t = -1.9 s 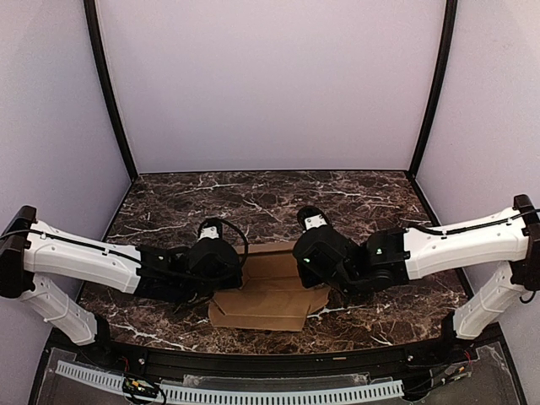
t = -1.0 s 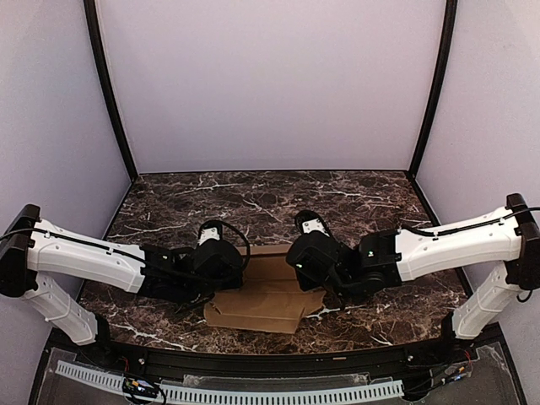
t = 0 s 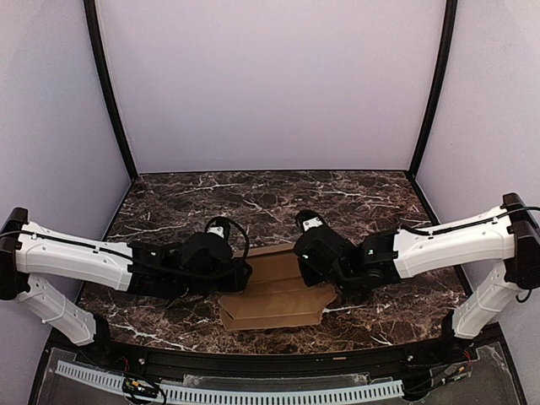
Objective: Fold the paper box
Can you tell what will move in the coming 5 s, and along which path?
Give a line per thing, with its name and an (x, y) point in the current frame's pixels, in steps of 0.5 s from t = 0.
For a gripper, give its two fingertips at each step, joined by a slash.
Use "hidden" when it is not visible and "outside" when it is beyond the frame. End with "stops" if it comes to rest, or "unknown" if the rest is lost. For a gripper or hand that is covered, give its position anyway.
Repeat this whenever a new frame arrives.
brown cardboard box: (275, 286) (285, 302) (278, 310) (275, 315) (273, 320) (271, 323) (270, 327) (274, 327) stops
robot's left gripper: (232, 269)/(251, 269) (216, 253)/(239, 260) (217, 242)/(236, 252) (245, 263)/(260, 273) (254, 267)/(267, 275) (252, 267)/(265, 274) (253, 266)/(265, 272) (256, 267)/(268, 273) (263, 275)/(274, 280) (265, 274)/(276, 279) (264, 271)/(276, 276)
robot's right gripper: (308, 255)/(309, 255) (303, 262)/(304, 262) (278, 264)/(278, 264) (270, 271)/(270, 270) (268, 276)/(271, 270) (276, 287)/(280, 278) (276, 291)/(280, 283) (276, 292)/(279, 286) (274, 286)/(275, 284) (273, 290)/(275, 286) (270, 290)/(273, 285)

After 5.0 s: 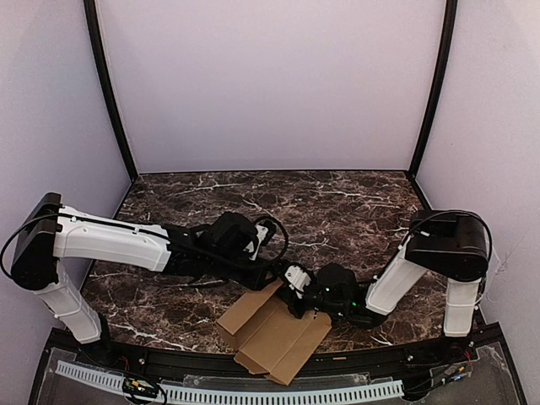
brown cardboard box: (274, 328) (272, 324) (270, 319) (270, 319) (270, 320) (271, 321) (271, 321) (271, 321) (269, 321) (269, 321) (265, 322)
robot's left gripper: (264, 271)/(275, 276) (265, 270)/(276, 274) (244, 255)/(264, 264) (233, 262)/(245, 266) (250, 282)/(258, 284) (254, 280)/(262, 282) (257, 280)/(264, 281) (258, 279)/(264, 281) (258, 279)/(264, 280) (250, 278)/(261, 281) (219, 258)/(236, 264)

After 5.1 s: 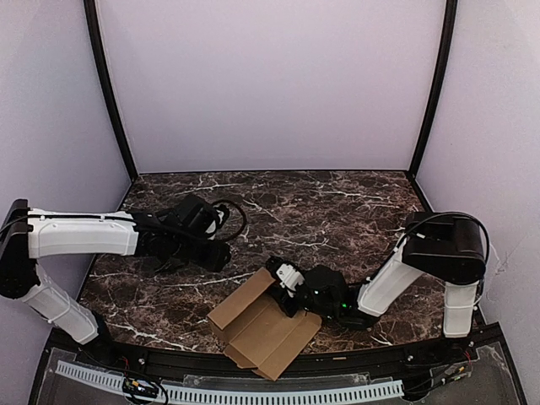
robot's left gripper: (212, 251)/(230, 258) (229, 239)/(242, 244) (260, 269)/(265, 271) (267, 272)/(267, 272) (265, 273)/(265, 273) (265, 273)/(265, 273) (265, 273)/(265, 273) (266, 274)/(266, 274) (260, 270)/(265, 272) (233, 243)/(247, 248) (220, 273)/(234, 279)
robot's right gripper: (263, 288)/(271, 278) (268, 288)/(277, 275) (275, 295)/(283, 283) (275, 295)/(282, 284) (272, 288)/(275, 283) (269, 285)/(270, 283) (264, 284)/(266, 282) (259, 284)/(260, 282) (257, 283)/(258, 282) (257, 287)/(261, 282) (263, 288)/(270, 277)

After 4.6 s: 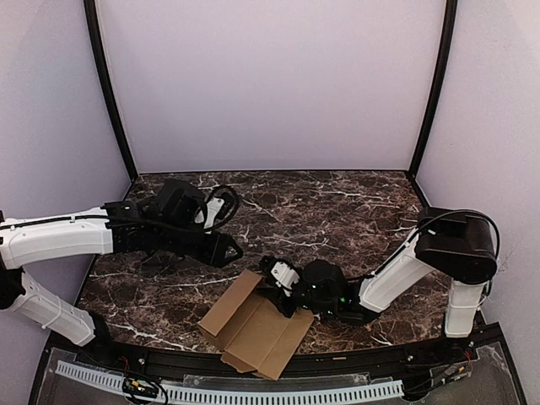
brown cardboard box: (256, 323) (256, 323) (256, 323) (256, 323) (254, 323) (250, 321) (248, 320) (248, 319) (256, 307) (271, 288) (284, 275)
robot's left gripper: (228, 249)/(242, 254) (221, 276)/(234, 282) (222, 285)/(236, 291) (224, 292)/(238, 298) (227, 294)/(239, 299) (227, 295)/(239, 299) (227, 295)/(239, 299) (227, 294)/(239, 298) (237, 289)/(248, 292) (256, 272)/(265, 273) (267, 276)/(275, 275)
robot's right gripper: (258, 290)/(263, 282) (270, 287)/(278, 275) (306, 292)/(317, 283) (310, 339)/(323, 335) (293, 342)/(307, 341) (281, 329)/(291, 327) (276, 324)/(285, 322) (280, 322)/(280, 322) (280, 308)/(280, 307) (293, 277)/(293, 277) (285, 269)/(285, 269)

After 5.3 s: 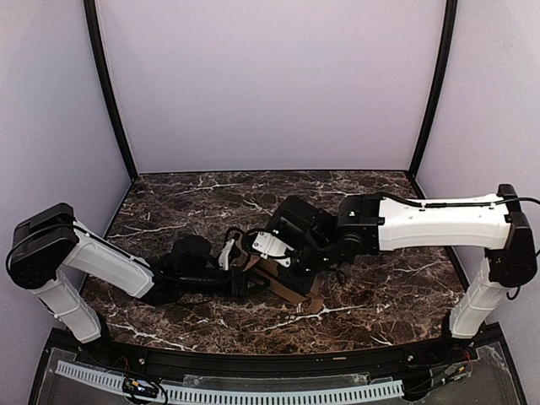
brown cardboard box: (279, 273) (284, 273) (284, 274) (282, 274) (282, 272) (282, 272) (282, 272) (282, 270) (283, 267) (283, 263) (283, 261)
robot's left gripper: (261, 284)/(269, 283) (225, 299)/(234, 299) (191, 281)/(203, 281) (197, 280)/(212, 282) (207, 263)/(224, 266) (208, 275)/(226, 284) (218, 269)/(235, 279) (229, 260)/(244, 270) (235, 255)/(250, 263) (233, 257)/(247, 263) (237, 262)/(251, 265)
robot's right gripper: (282, 276)/(282, 275) (281, 281)/(281, 281) (276, 299)/(277, 294) (275, 305)/(279, 280) (306, 269)/(324, 238) (340, 278)/(363, 260) (327, 276)/(347, 261) (318, 259)/(328, 252) (319, 251)/(323, 249) (317, 247)/(318, 246) (317, 244)/(317, 244)

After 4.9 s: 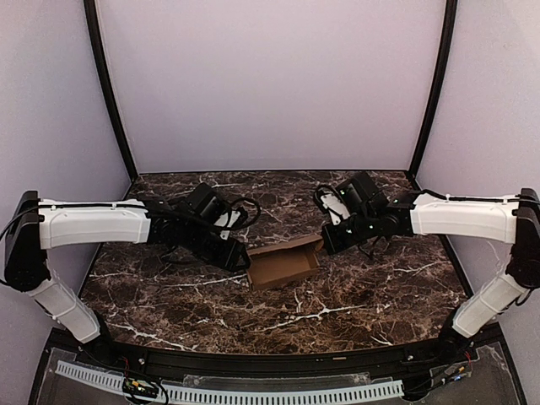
brown cardboard box: (283, 262) (281, 257) (270, 244) (266, 247) (253, 256) (248, 265) (246, 266) (246, 265) (246, 265) (250, 266) (255, 269)
robot's left gripper: (235, 261)/(250, 265) (243, 257)/(257, 255) (261, 239)/(272, 235) (249, 249)/(262, 247) (224, 262)/(238, 262) (219, 281)/(234, 281) (197, 278)/(222, 281) (167, 270)/(194, 276) (185, 274)/(185, 274) (209, 261)/(209, 261) (216, 263)/(216, 263)
robot's right gripper: (316, 244)/(317, 244) (320, 247)/(321, 247) (310, 247)/(310, 247) (309, 242)/(310, 241) (307, 240)/(309, 239) (305, 242)/(313, 238) (302, 244)/(315, 238) (303, 238)/(316, 231) (298, 239)/(298, 239) (286, 237)/(286, 237) (287, 247)/(287, 247)

